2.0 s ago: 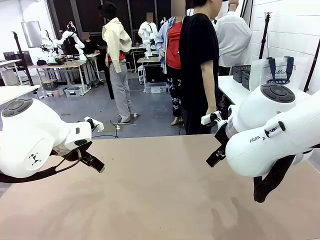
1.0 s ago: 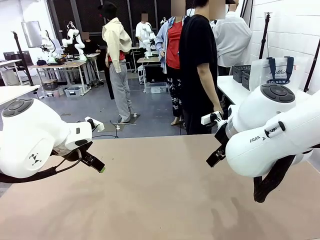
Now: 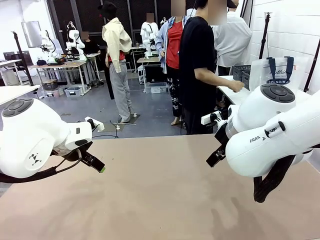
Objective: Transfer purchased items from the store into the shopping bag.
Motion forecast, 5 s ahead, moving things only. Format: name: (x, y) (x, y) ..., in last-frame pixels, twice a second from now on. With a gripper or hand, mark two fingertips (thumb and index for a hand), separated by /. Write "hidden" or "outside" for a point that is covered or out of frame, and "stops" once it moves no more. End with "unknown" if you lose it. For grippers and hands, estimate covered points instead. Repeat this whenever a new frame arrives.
translucent shopping bag with navy handles: (278, 77) (278, 77) (276, 77) (267, 74) (259, 69) (251, 69) (225, 78) (184, 98) (169, 124) (162, 145) (159, 151)
hand on the left: (243, 84)/(242, 89) (254, 78)/(255, 81) (254, 76)/(255, 79) (246, 72)/(247, 75) (236, 68)/(236, 72) (224, 70)/(224, 74) (202, 75)/(201, 80) (173, 83)/(170, 91) (161, 99)/(159, 109) (155, 115)/(152, 126) (153, 117)/(150, 128)
hand on the right: outside (219, 83)/(220, 86) (224, 84)/(224, 88) (232, 83)/(235, 90) (236, 79)/(243, 87) (236, 77)/(241, 84) (227, 86)/(229, 97) (197, 100)/(202, 116) (183, 112)/(187, 132) (176, 125)/(182, 146) (184, 127)/(190, 145)

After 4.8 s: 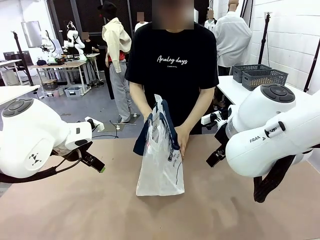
hand on the left: (151, 119)/(149, 130) (154, 114)/(151, 125) (155, 113)/(152, 122) (154, 115)/(150, 123) (165, 122)/(161, 128) (179, 129)/(175, 135) (190, 136)/(186, 140) outside outside outside outside
hand on the right: (174, 130)/(182, 151) (198, 123)/(203, 136) (214, 121)/(216, 129) (216, 129)/(219, 135) outside outside outside outside (223, 127)/(220, 132) (230, 118)/(226, 123) (232, 104)/(230, 109)
robot's left gripper: (102, 171)/(87, 161) (104, 175)/(89, 164) (99, 162)/(85, 151) (106, 115)/(90, 111) (111, 111)/(93, 107) (109, 111)/(92, 108) (117, 117)/(95, 118) (129, 112)/(106, 117) (131, 112)/(109, 118) (141, 113)/(118, 121) (143, 112)/(121, 119)
robot's right gripper: (227, 153)/(210, 166) (226, 156)/(209, 167) (209, 140)/(190, 149) (191, 107)/(173, 114) (189, 102)/(171, 110) (190, 103)/(171, 111) (197, 102)/(176, 106) (185, 93)/(163, 96) (183, 96)/(161, 98) (178, 102)/(156, 103) (177, 97)/(155, 97)

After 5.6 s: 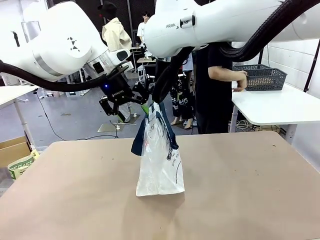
translucent shopping bag with navy handles: (159, 151) (159, 151) (158, 151) (157, 151) (154, 149) (150, 146) stops
dark gray plastic basket: (263, 80) (258, 75) (255, 77) (254, 83) (242, 97) (230, 111) (242, 133) (247, 151) (251, 158) stops
brown spiral notebook: (261, 81) (257, 76) (253, 78) (253, 84) (241, 98) (230, 111) (239, 132) (244, 148) (248, 155) stops
hand on the left: (246, 74)/(245, 87) (250, 73)/(254, 79) (244, 75)/(249, 81) (238, 79)/(243, 87) (221, 86)/(223, 98) (205, 93)/(203, 108) (213, 108)/(211, 125) (214, 123)/(211, 141) (215, 129)/(211, 145) (221, 135)/(215, 148) (233, 146)/(228, 161)
hand on the right: (235, 89)/(234, 91) (239, 78)/(242, 82) (233, 77)/(237, 82) (230, 78)/(232, 84) (221, 84)/(223, 91) (213, 91)/(214, 98) (224, 105)/(224, 113) (227, 118)/(225, 127) (227, 120)/(226, 130) (231, 126)/(241, 134) (242, 151)/(264, 154)
robot's left gripper: (148, 114)/(126, 121) (151, 116)/(129, 124) (152, 121)/(131, 129) (151, 123)/(134, 130) (146, 125)/(139, 127) (130, 129)/(130, 130) (115, 132)/(115, 132) (108, 136)/(108, 136) stops
robot's right gripper: (176, 101)/(153, 103) (177, 108)/(155, 109) (178, 109)/(156, 110) (174, 109)/(156, 110) (164, 114)/(158, 114) (170, 114)/(170, 114) (180, 112)/(180, 112) (186, 113)/(185, 113) stops

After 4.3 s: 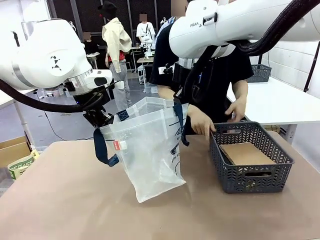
brown spiral notebook: (247, 155) (247, 155) (248, 149) (272, 100) (275, 88) (271, 88) (266, 88) (240, 83) (208, 76) (176, 70) (166, 65)
bundled black cable: hidden hidden hidden (237, 156) (240, 147) (244, 137) (248, 126) (219, 112) (183, 97) (146, 82) (142, 118)
hand on the left: (215, 130)/(209, 142) (230, 143)/(225, 157) (234, 148)/(228, 162) (239, 149)/(229, 163) (243, 143)/(236, 155) (248, 136)/(245, 144) (252, 129)/(253, 133) (225, 113)/(225, 118) (190, 94)/(188, 103) (155, 75)/(151, 87) (151, 91)/(144, 102)
hand on the right: (226, 113)/(230, 122) (238, 146)/(258, 152) (246, 144)/(264, 141) (275, 92)/(279, 87) (279, 79)/(279, 75) (276, 79)/(276, 76) (273, 79)/(272, 77) (246, 74)/(246, 71) (214, 67)/(214, 63) (181, 60)/(183, 56) (174, 58)/(171, 54)

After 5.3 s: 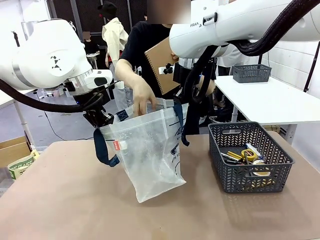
brown spiral notebook: (167, 65) (138, 79) (142, 105) (145, 130) (149, 155) (150, 163) (151, 169) stops
bundled black cable: (146, 152) (151, 182) (151, 182) (151, 182) (151, 182) hidden hidden hidden hidden hidden hidden
yellow and black screwdriver: (239, 158) (239, 158) (239, 158) (239, 158) (239, 158) (239, 158) (239, 158) (240, 157) (241, 157) (243, 154) (246, 150)
red and black hand tool: (237, 164) (237, 164) (237, 164) (237, 164) (237, 164) (237, 164) (237, 164) (237, 164) (237, 164) (238, 161) (239, 156)
hand on the left: (154, 109)/(144, 115) (137, 76)/(137, 83) (141, 93)/(138, 101) (145, 111)/(140, 120) (150, 129)/(142, 139) (167, 107)/(164, 114) (185, 94)/(186, 100) (207, 118)/(206, 124) (228, 142)/(225, 148) (237, 149)/(233, 157) (238, 146)/(234, 155)
hand on the right: (174, 58)/(172, 54) (152, 76)/(151, 80) (157, 79)/(153, 85) (161, 83)/(155, 90) (166, 87)/(158, 95) (208, 121)/(211, 128) (242, 149)/(255, 155) (244, 152)/(257, 159) (246, 154)/(260, 163) (234, 140)/(245, 149) (213, 115)/(218, 122)

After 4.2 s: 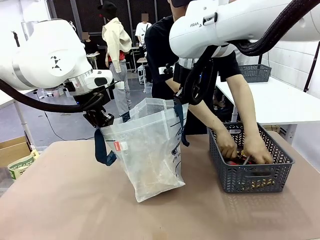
white and yellow tape roll: (261, 166) hidden hidden hidden hidden hidden (146, 119) (152, 169) (150, 182) stops
yellow and black screwdriver: (241, 157) (244, 152) (247, 148) (250, 143) (186, 111) (142, 88) (134, 80) (138, 79) (142, 92) (146, 116) hidden
red and black hand tool: (237, 164) (238, 159) (240, 155) (241, 150) (182, 115) (140, 90) (131, 78) (135, 75) (146, 92) (149, 116) (148, 150)
hand on the left: (237, 151)/(233, 158) (237, 148)/(234, 156) (238, 144)/(235, 154) (238, 140)/(236, 152) (182, 110)/(179, 119) (144, 87)/(141, 97) (138, 78)/(137, 89) (141, 75)/(141, 86) (147, 87)/(141, 97) (152, 107)/(143, 114) (157, 90)/(149, 99)
hand on the right: (246, 155)/(262, 164) (225, 130)/(234, 138) (204, 105)/(207, 112) (183, 80)/(179, 85) (177, 81)/(175, 86) (161, 82)/(161, 91) (139, 88)/(139, 101) (144, 90)/(140, 98) (164, 80)/(157, 91) (178, 84)/(173, 94) (200, 91)/(200, 101)

